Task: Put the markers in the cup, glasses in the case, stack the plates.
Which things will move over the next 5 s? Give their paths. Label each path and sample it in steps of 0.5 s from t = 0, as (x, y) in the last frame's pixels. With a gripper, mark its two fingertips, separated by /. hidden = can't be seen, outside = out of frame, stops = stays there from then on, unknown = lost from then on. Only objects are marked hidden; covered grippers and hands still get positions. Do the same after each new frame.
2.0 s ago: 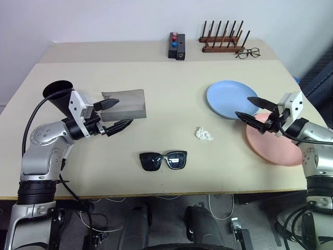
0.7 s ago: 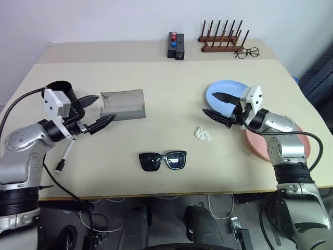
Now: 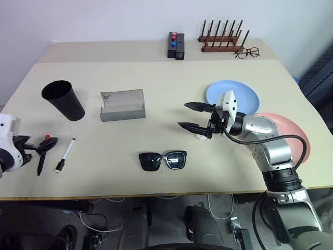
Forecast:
black marker with red cap: (43, 155) (43, 155) (43, 155) (43, 156) (43, 157) (33, 140) (4, 89) (30, 58) (41, 59) (46, 69) (65, 96)
left gripper: (31, 136)/(58, 138) (35, 146)/(48, 144) (32, 143)/(54, 145) (37, 146)/(52, 147) (42, 149)/(48, 149) (31, 132)/(38, 130) (0, 76)/(4, 74) (26, 47)/(31, 46) (36, 48)/(42, 47) (41, 58)/(47, 58) (32, 55)/(61, 61)
right gripper: (184, 105)/(178, 123) (181, 117)/(177, 135) (169, 116)/(167, 137) (171, 108)/(169, 131) (175, 102)/(172, 124) (176, 98)/(172, 120) (181, 87)/(176, 108) (189, 80)/(181, 99) (193, 79)/(184, 98) stops

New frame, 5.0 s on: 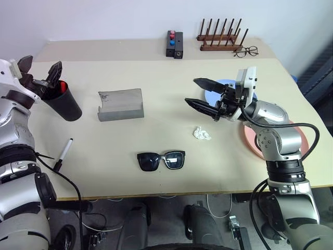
white marker with black cap: (64, 156) (64, 156) (64, 156) (64, 156) (64, 156) (64, 157) (61, 134) (52, 78) (35, 37) (29, 54) (41, 77)
left gripper: (32, 55)/(61, 61) (28, 56)/(56, 63) (44, 118)/(80, 123) (58, 141)/(85, 146) (60, 144)/(79, 149) (62, 149)/(72, 151) (59, 129)/(66, 130) (49, 73)/(56, 74) (31, 32)/(39, 33) (24, 50)/(31, 49) (36, 73)/(43, 72)
right gripper: (193, 80)/(185, 99) (191, 79)/(183, 98) (185, 97)/(182, 119) (186, 103)/(183, 125) (187, 104)/(184, 126) (188, 102)/(185, 124) (189, 97)/(185, 119) (191, 86)/(185, 108) (194, 78)/(187, 98) stops

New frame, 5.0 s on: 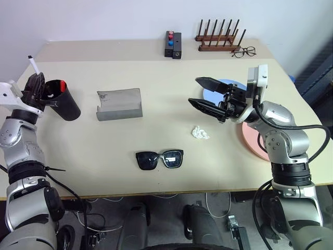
left gripper: (36, 73)/(43, 72) (25, 67)/(54, 68) (35, 56)/(63, 60) (84, 68)/(104, 78) (103, 82)/(120, 94) (117, 94)/(131, 105) (127, 100)/(137, 111) (125, 107)/(133, 118) (126, 111)/(129, 115) (126, 114)/(129, 117) (120, 120)/(123, 123)
right gripper: (195, 79)/(188, 99) (196, 79)/(188, 99) (197, 78)/(188, 97) (197, 83)/(189, 101) (198, 84)/(190, 102) (198, 86)/(191, 105) (200, 92)/(194, 113) (204, 91)/(197, 112) (204, 89)/(197, 109) stops

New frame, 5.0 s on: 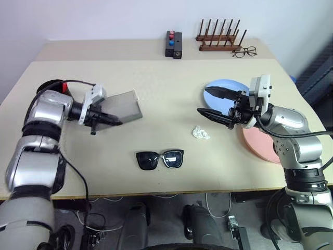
gray glasses case: (117, 110) (114, 128) (114, 133) (115, 134) (116, 134) (116, 134) (117, 133) stops
black sunglasses: (160, 159) (160, 159) (160, 159) (160, 159) (160, 159) (160, 159) (160, 159) (161, 159) (162, 158) (166, 158) (171, 157)
left gripper: (120, 120)/(123, 123) (116, 139)/(119, 144) (116, 144)/(118, 150) (119, 141)/(118, 156) (122, 137)/(119, 156) (143, 122)/(141, 144) (163, 129)/(160, 154) (164, 141)/(160, 165) (166, 145)/(165, 166) (169, 151)/(169, 161) (173, 154)/(173, 159)
right gripper: (204, 89)/(197, 109) (204, 89)/(197, 109) (204, 89)/(197, 109) (204, 89)/(197, 109) (203, 89)/(196, 109) (208, 99)/(202, 119) (215, 111)/(211, 133) (216, 108)/(211, 130) (216, 107)/(211, 128) (216, 105)/(211, 127) (216, 104)/(210, 125)

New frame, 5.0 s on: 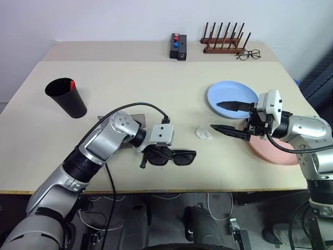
black sunglasses: (171, 157) (148, 142) (126, 127) (114, 125) (113, 129) (115, 133) (119, 135) (119, 137) stops
left gripper: (173, 154)/(173, 159) (151, 139)/(151, 143) (128, 123)/(130, 128) (117, 121)/(118, 125) (116, 125)/(118, 129) (117, 130)/(119, 135) (122, 135)/(124, 139) (124, 130)/(124, 141) (124, 124)/(125, 139) (123, 120)/(123, 138) (123, 122)/(124, 136)
right gripper: (216, 104)/(210, 125) (214, 102)/(209, 124) (213, 101)/(208, 123) (208, 102)/(204, 126) (201, 106)/(200, 130) (202, 107)/(200, 131) (202, 107)/(200, 130) (202, 106)/(199, 129) (202, 105)/(199, 128) stops

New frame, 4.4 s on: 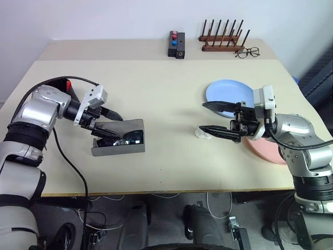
gray glasses case: (119, 137) (119, 137) (119, 137) (119, 137) (119, 137) (120, 141) (120, 142) (121, 143) stops
black sunglasses: (120, 139) (120, 139) (120, 139) (120, 139) (121, 139) (122, 143) stops
left gripper: (123, 120)/(123, 138) (123, 122)/(124, 136) (124, 124)/(124, 134) (124, 126)/(124, 130) (127, 131)/(127, 133) (131, 135)/(130, 138) (131, 137)/(130, 139) (128, 136)/(127, 139) (128, 131)/(126, 140) (127, 128)/(126, 142) (129, 131)/(126, 145)

